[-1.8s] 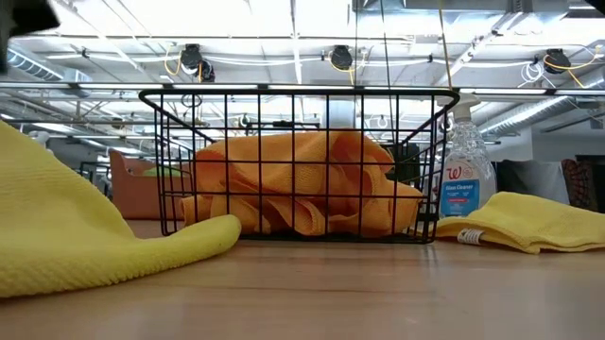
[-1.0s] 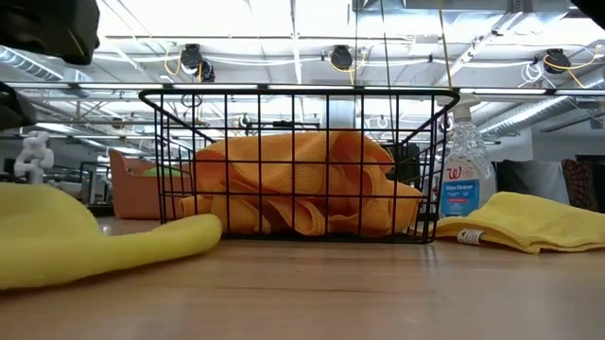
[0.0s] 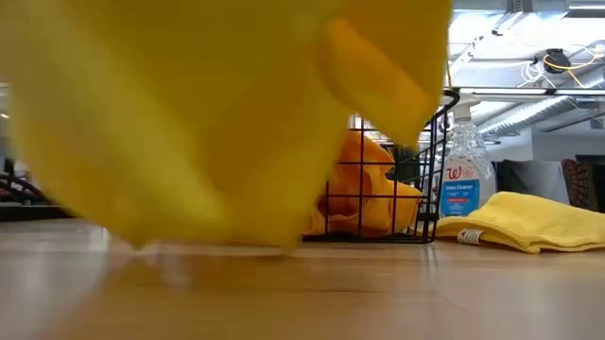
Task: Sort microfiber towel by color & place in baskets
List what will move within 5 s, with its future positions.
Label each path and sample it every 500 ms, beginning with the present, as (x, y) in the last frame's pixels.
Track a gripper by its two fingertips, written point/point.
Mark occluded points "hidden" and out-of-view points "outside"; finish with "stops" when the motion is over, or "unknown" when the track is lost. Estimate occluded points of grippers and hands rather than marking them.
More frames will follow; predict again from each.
yellow microfiber towel: (217, 94) (309, 64) (382, 35) (432, 35) hidden hidden hidden hidden hidden hidden hidden

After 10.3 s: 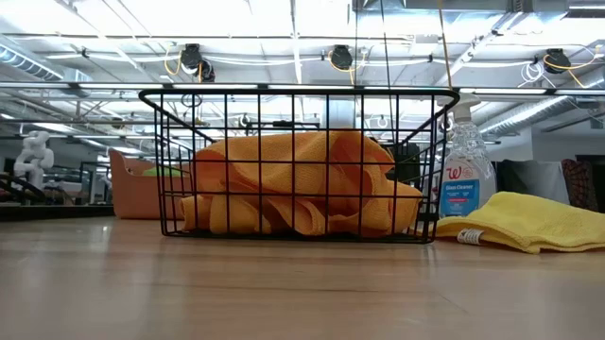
yellow microfiber towel with tag: (533, 225) (533, 225) (533, 225) (533, 225) (531, 225) (527, 225) (534, 118) (546, 22) (521, 4) (488, 4) hidden
robot's right gripper: outside outside (602, 139)/outside (543, 191)/(557, 189) (519, 215)/(536, 218) (518, 226)/(519, 226) (504, 95)/(505, 95) outside outside outside outside

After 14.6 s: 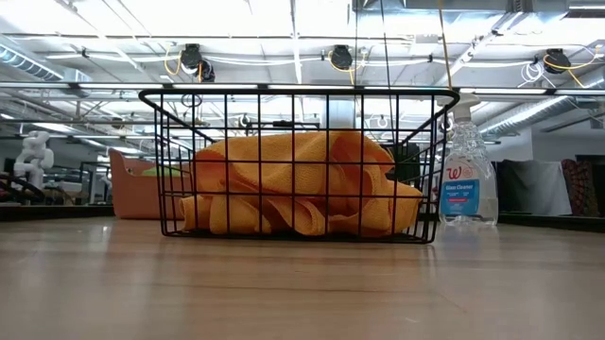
robot's left gripper: outside outside outside outside outside (277, 17)/(277, 16) (216, 48)/(216, 47) (189, 74)/(189, 73) (172, 98)/(171, 98) (170, 93)/(169, 92) (167, 84)/(166, 83)
robot's right gripper: outside outside outside outside (487, 18)/(487, 18) (488, 72)/(488, 72) (486, 104)/(486, 104) (481, 113)/(481, 113) (480, 111)/(480, 111) (488, 103)/(488, 103) (501, 72)/(501, 72)

